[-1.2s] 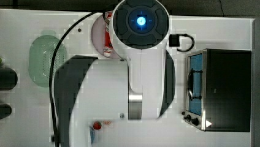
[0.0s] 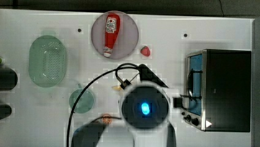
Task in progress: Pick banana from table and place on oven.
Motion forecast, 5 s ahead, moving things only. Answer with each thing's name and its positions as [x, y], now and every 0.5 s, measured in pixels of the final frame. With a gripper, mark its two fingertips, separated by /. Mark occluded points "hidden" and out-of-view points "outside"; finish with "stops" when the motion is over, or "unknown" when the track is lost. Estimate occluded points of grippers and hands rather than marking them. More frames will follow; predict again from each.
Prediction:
peeled yellow banana: [126, 89] [126, 89] [126, 89] [126, 89] hidden hidden hidden hidden [174, 77] [192, 81] [224, 88]
gripper: [149, 108]/[131, 90] [143, 99]/[128, 85] [135, 95]/[122, 83] [133, 98]/[122, 86] [129, 93]/[122, 85] [127, 92]/[123, 87] [129, 84]/[124, 78] [131, 86]/[125, 78] [160, 83]/[153, 73] [204, 86]/[196, 78] [240, 97]/[233, 91]

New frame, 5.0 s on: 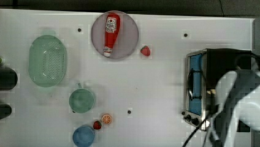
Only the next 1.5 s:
peeled yellow banana: [223, 88] [230, 86] [230, 86] hidden
gripper: [238, 96]/[231, 90] [256, 102]/[241, 89] [251, 103]/[232, 88] [218, 88]/[196, 72]

